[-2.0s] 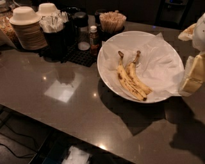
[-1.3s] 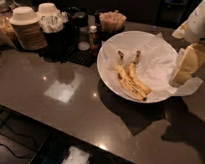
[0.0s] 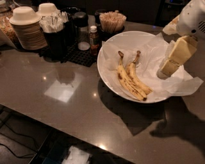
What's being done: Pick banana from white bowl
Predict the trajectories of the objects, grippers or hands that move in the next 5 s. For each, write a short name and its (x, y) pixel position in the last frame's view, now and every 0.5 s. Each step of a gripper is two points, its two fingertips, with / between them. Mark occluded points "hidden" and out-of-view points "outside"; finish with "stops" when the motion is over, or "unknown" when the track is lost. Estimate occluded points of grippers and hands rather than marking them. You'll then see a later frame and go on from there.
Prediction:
robot gripper with yellow fingers: (161, 76)/(164, 30) (147, 83)/(152, 41) (139, 82)/(145, 50) (137, 78)/(143, 56) (140, 74)/(145, 59) (137, 81)/(143, 64) (134, 85)/(141, 68) (134, 88)/(141, 71) (137, 85)/(143, 68) (139, 80)/(145, 63) (139, 76)/(144, 59)

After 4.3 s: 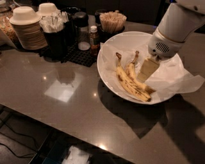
robot gripper with yellow fingers: (139, 81)/(145, 64) (139, 77)/(144, 60) (138, 74)/(144, 56) (129, 72)/(136, 53) (119, 73)/(127, 55) (117, 76)/(128, 58) (116, 77)/(129, 61) (112, 78)/(126, 64) (112, 77)/(126, 64) (114, 75)/(127, 63) (116, 76)/(128, 64)

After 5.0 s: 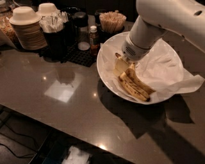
large spotted banana: (129, 84) (129, 84) (129, 85) (130, 85) (130, 85) (130, 85) (130, 86) (131, 85) (132, 85) (133, 85) (134, 86)
small spotted banana: (136, 79) (137, 79) (137, 80) (138, 80) (138, 80) (138, 80) (138, 80) (139, 81) (140, 81) (142, 81) (143, 81)
white paper liner: (149, 71) (150, 72) (151, 72) (151, 72) (151, 72) (151, 72) (152, 72) (152, 72) (153, 72) (154, 73) (156, 73)
robot gripper with yellow fingers: (116, 76)/(128, 64) (118, 78)/(130, 66) (119, 80)/(130, 68) (118, 80)/(129, 69) (115, 81)/(128, 70) (114, 81)/(127, 71) (115, 81)/(128, 71) (118, 82)/(130, 72) (120, 84)/(132, 74) (123, 85)/(132, 75) (125, 86)/(133, 77)

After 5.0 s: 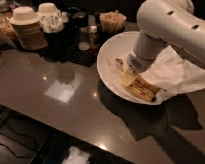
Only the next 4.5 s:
large spotted banana: (134, 86) (137, 81) (137, 71) (141, 58) (151, 35) (155, 23) (152, 20) (155, 30) (157, 33) (145, 49)
white paper liner: (156, 73) (156, 71) (154, 69) (154, 71) stops
robot gripper with yellow fingers: (125, 86)/(133, 77) (127, 81)/(134, 73) (129, 70)/(135, 64) (136, 53)/(141, 46) (151, 31)/(154, 24) (161, 16)/(163, 9) (162, 12)/(163, 5) (165, 27)/(167, 17) (167, 31)/(169, 20) (150, 51)/(155, 38)

